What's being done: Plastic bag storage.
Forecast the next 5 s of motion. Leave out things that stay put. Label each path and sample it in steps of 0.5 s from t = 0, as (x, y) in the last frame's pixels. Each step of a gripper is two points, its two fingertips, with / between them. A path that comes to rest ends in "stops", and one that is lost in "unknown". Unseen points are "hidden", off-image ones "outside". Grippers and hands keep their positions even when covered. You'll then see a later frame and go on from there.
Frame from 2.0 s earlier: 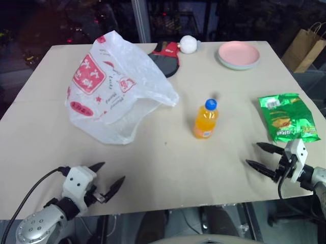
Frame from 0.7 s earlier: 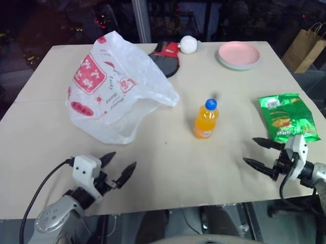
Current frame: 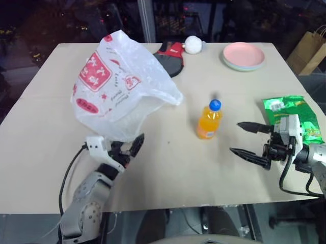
white plastic bag with red print: (123, 87) (123, 85) (123, 84) (137, 80) (133, 85) (137, 90) (144, 87) (157, 88) (174, 95) (203, 100) (224, 104)
orange drink bottle with blue cap: (209, 120) (209, 120) (209, 120) (209, 120) (209, 119) (207, 118) (200, 80) (190, 73) (180, 99) (184, 110) (191, 117)
left gripper: (125, 133)/(144, 133) (133, 133)/(135, 133) (134, 130)/(137, 130) (147, 105)/(149, 106) (135, 112)/(138, 114) (144, 118)/(146, 120) (170, 116)/(171, 117) (190, 113)/(191, 115) (199, 116)/(200, 117) (196, 112)/(197, 114) (193, 110)/(195, 111)
right gripper: (229, 148)/(237, 124) (228, 155)/(231, 126) (227, 151)/(232, 124) (223, 133)/(234, 112) (211, 123)/(225, 108) (200, 116)/(212, 104) (192, 73)/(206, 61) (181, 63)/(196, 54) (170, 89)/(183, 84) (217, 95)/(231, 86) (254, 108)/(265, 96)

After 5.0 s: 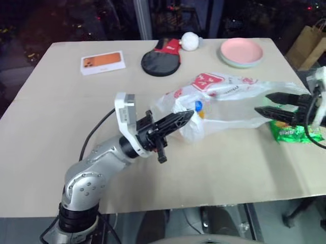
white plastic bag with red print: (224, 104) (222, 101) (221, 101) (215, 100) (217, 101) (217, 101) (218, 102) (216, 101) (202, 98) (214, 99) (230, 111)
orange drink bottle with blue cap: (191, 117) (185, 115) (183, 115) (179, 115) (181, 115) (181, 116) (183, 116) (188, 118) (185, 118) (179, 133) (200, 128)
green snack packet: (292, 118) (297, 119) (294, 118) (286, 115) (287, 115) (285, 113) (251, 111) (243, 121) (203, 100) (193, 103) (216, 109)
left gripper: (193, 110)/(195, 111) (192, 111)/(194, 112) (187, 110)/(188, 112) (185, 111)/(187, 112) (184, 110)/(186, 112) (184, 110)/(186, 111) (185, 111)/(186, 112) (189, 122)/(191, 124) (196, 129)/(198, 130) (193, 126)/(195, 128) (195, 122)/(197, 124)
right gripper: (254, 108)/(265, 96) (213, 130)/(216, 113) (292, 123)/(295, 108) (307, 125)/(319, 118) (292, 117)/(300, 120) (289, 117)/(291, 119) (260, 111)/(262, 112) (251, 121)/(253, 121) (205, 92)/(207, 91) (224, 93)/(226, 86) (212, 127)/(219, 122)

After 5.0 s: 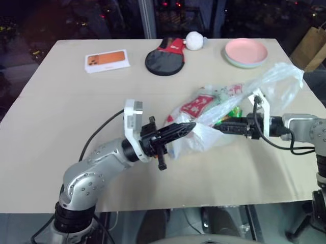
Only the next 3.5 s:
white plastic bag with red print: (230, 111) (233, 113) (232, 113) (236, 111) (203, 65) (198, 87) (195, 94) (198, 97)
orange drink bottle with blue cap: (200, 128) (202, 127) (201, 127) (203, 127) (182, 98) (176, 99) (173, 102) (172, 103)
green snack packet: (216, 109) (218, 110) (218, 111) (221, 110) (216, 85) (205, 94) (201, 100) (198, 100)
left gripper: (195, 122)/(197, 124) (195, 121)/(196, 123) (194, 121)/(196, 123) (192, 123)/(194, 124) (126, 0)/(128, 0) (137, 51)/(141, 50) (136, 83)/(153, 90) (136, 104)/(151, 112)
right gripper: (212, 127)/(219, 122) (246, 111)/(251, 107) (284, 86)/(286, 85) (277, 83)/(279, 82) (278, 46)/(280, 45) (258, 86)/(264, 83) (256, 106)/(266, 94) (265, 97)/(271, 83)

